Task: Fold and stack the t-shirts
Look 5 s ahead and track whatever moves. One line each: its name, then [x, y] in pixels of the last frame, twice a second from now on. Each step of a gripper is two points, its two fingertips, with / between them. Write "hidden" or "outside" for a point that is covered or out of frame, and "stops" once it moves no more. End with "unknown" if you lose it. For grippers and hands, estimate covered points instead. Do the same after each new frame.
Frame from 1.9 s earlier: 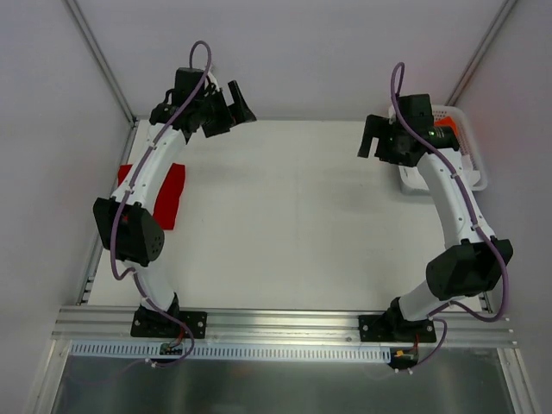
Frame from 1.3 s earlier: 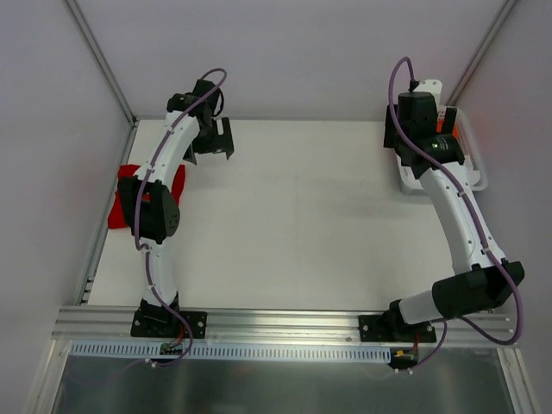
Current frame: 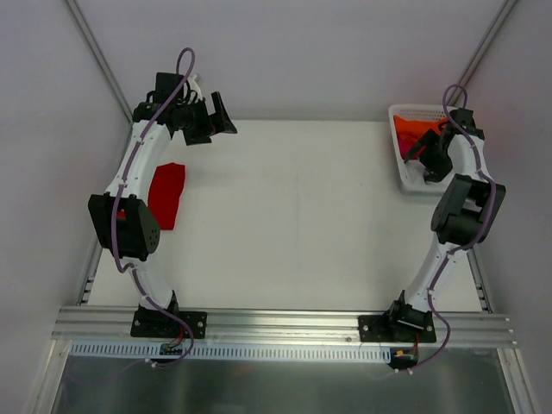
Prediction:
white t-shirt: [438, 176] [417, 147] [369, 62] [330, 149] [301, 217] [297, 223] [287, 224] stops
robot's left gripper: [212, 140]/[237, 130] [213, 141]/[237, 131] [218, 143]/[241, 131] [225, 144]/[247, 133] [228, 147]/[250, 136] [239, 173]/[261, 162] [230, 193]/[251, 180] [231, 193]/[252, 179] [231, 192]/[252, 178] [241, 188]/[258, 173] [220, 194]/[244, 183]
robot's right gripper: [406, 163]/[422, 178] [409, 141]/[409, 141] [381, 54]/[381, 54] [332, 140]/[335, 142] [325, 172]/[349, 181] [295, 196]/[317, 201] [276, 200]/[291, 200] [295, 213]/[295, 213] [301, 168]/[301, 168] [306, 214]/[328, 209] [282, 205]/[302, 202]

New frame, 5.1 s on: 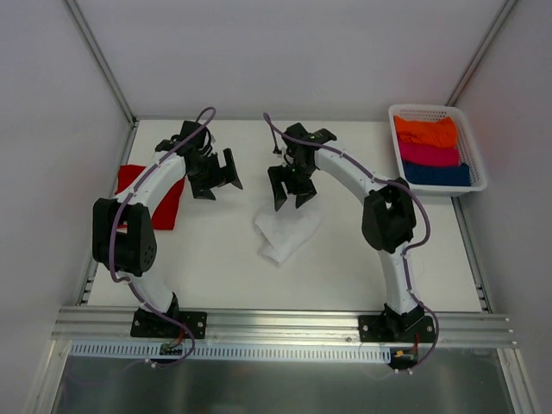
white t-shirt: [287, 226] [282, 230] [272, 190] [294, 192] [298, 208] [298, 216] [304, 224] stops
robot's left gripper: [217, 198]/[242, 187] [216, 204]/[243, 195] [217, 203]/[244, 194] [225, 196]/[251, 187] [230, 190]/[255, 181] [279, 178]/[301, 171] [271, 188]/[294, 183] [252, 183]/[278, 177] [268, 194]/[269, 193] [257, 210]/[257, 210] [247, 216]/[248, 216]
robot's right gripper: [277, 210]/[297, 207] [278, 224]/[281, 224] [270, 185]/[271, 185] [339, 173]/[339, 173] [343, 205]/[343, 205] [347, 228]/[349, 228] [338, 242]/[365, 244] [310, 198]/[311, 198] [324, 214]/[325, 214] [327, 228]/[327, 228] [314, 242]/[314, 242]

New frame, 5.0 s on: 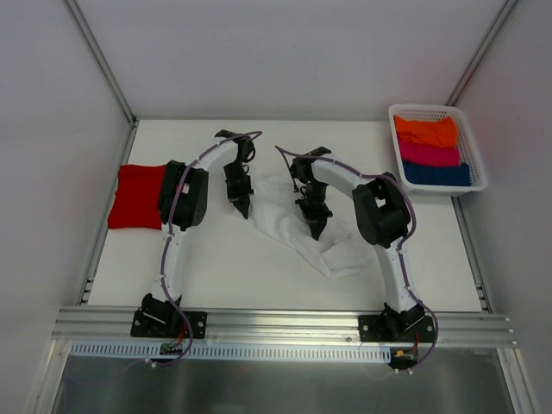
white t-shirt: [304, 226] [297, 221] [289, 217] [289, 216] [289, 216] [289, 216] [289, 216] [289, 220] [290, 233] [289, 236] [307, 204]
robot's left gripper: [247, 217]/[248, 217] [237, 183]/[238, 182] [240, 155]/[241, 155] [263, 162]/[264, 162] [271, 184]/[281, 179] [273, 189]/[283, 183] [272, 192]/[282, 186] [272, 193]/[282, 187] [259, 215]/[271, 211] [263, 196]/[273, 192] [264, 179]/[274, 174]
robot's right gripper: [316, 241]/[316, 241] [294, 240]/[294, 240] [277, 217]/[278, 217] [312, 192]/[313, 192] [310, 191]/[324, 191] [317, 181]/[333, 182] [314, 168]/[329, 170] [323, 174]/[323, 174] [336, 186]/[336, 186] [309, 194]/[309, 194] [344, 136]/[344, 136]

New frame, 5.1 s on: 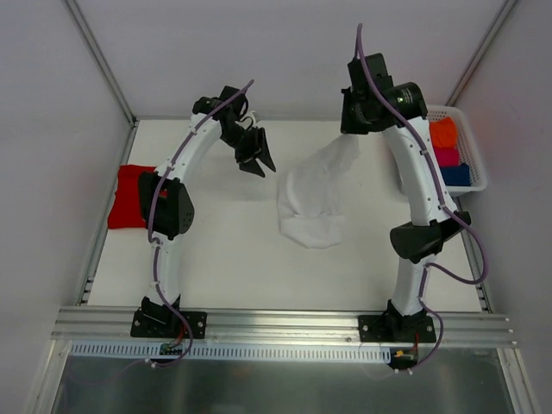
white t-shirt: [315, 195] [342, 194] [326, 160] [335, 154] [338, 159] [333, 180] [330, 179] [313, 167] [289, 177] [294, 217] [305, 207]
robot's left gripper: [267, 175]/[277, 170] [331, 186]/[338, 181] [317, 174]/[323, 169] [321, 168]/[328, 162] [320, 186]/[340, 175] [301, 175]/[312, 159] [315, 173]/[333, 181] [279, 206]/[303, 217] [268, 205]/[294, 215] [254, 218]/[282, 225] [263, 225]/[292, 232]
robot's right gripper: [348, 130]/[348, 130] [350, 136]/[350, 136] [353, 84]/[353, 84] [342, 63]/[342, 63] [339, 90]/[340, 90] [340, 149]/[340, 149] [333, 146]/[334, 146] [300, 118]/[300, 118] [292, 93]/[292, 93] [312, 173]/[312, 173] [340, 141]/[340, 141]

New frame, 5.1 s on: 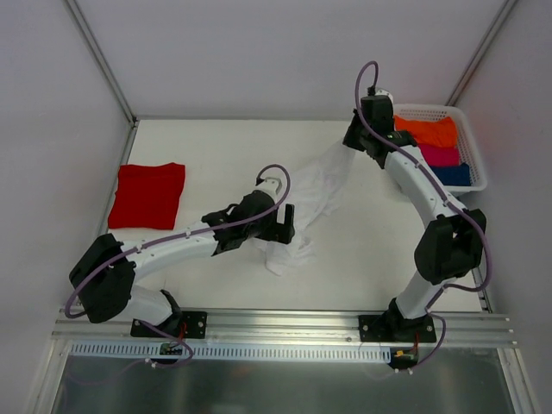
white t-shirt: [306, 205] [316, 195] [316, 197] [316, 198] [316, 198] [316, 197] [316, 197] [316, 197] stops
robot's left gripper: [266, 225]/[294, 233] [294, 259]/[312, 268] [283, 230]/[310, 246] [287, 230]/[310, 249] [283, 229]/[297, 239] [285, 236]/[295, 245] [286, 241]/[296, 248] [293, 244]/[293, 245] [290, 243]/[291, 243] [290, 242]/[290, 243] [286, 244]/[286, 245]
robot's right gripper: [347, 138]/[347, 138] [367, 143]/[367, 143] [355, 158]/[373, 163] [356, 156]/[377, 162] [349, 164]/[370, 168] [348, 165]/[368, 169] [349, 166]/[368, 170] [366, 158]/[386, 162] [371, 155]/[392, 159] [379, 146]/[400, 151] [386, 152]/[404, 156]

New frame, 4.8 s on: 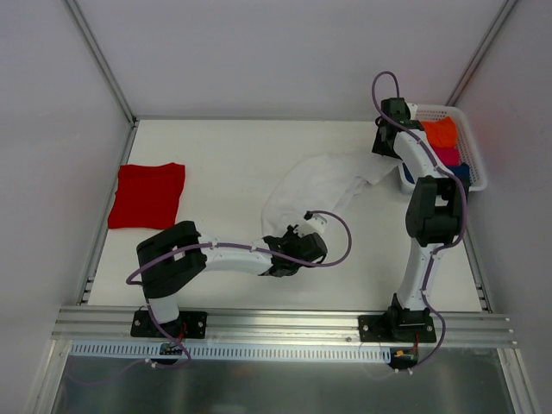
white t-shirt: [319, 195] [320, 194] [321, 193] [321, 193] [321, 193] [321, 192] [359, 195] [348, 207] [357, 214] [338, 216] [293, 210]
robot's left gripper: [288, 243]/[289, 244] [286, 245]/[287, 245] [286, 246]/[287, 246] [286, 245]/[286, 246] [285, 245]/[286, 246] [280, 242]/[281, 243] [263, 203]/[264, 203] [237, 151]/[238, 151] [221, 132]/[223, 132] [206, 134]/[208, 134] [211, 127]/[211, 127]
robot's right gripper: [384, 154]/[403, 158] [386, 148]/[404, 153] [387, 141]/[406, 145] [384, 141]/[400, 145] [390, 146]/[391, 146] [390, 147]/[390, 147] [439, 101]/[439, 101] [481, 109]/[482, 109] outside [508, 96]/[508, 96] [411, 99]/[411, 99]

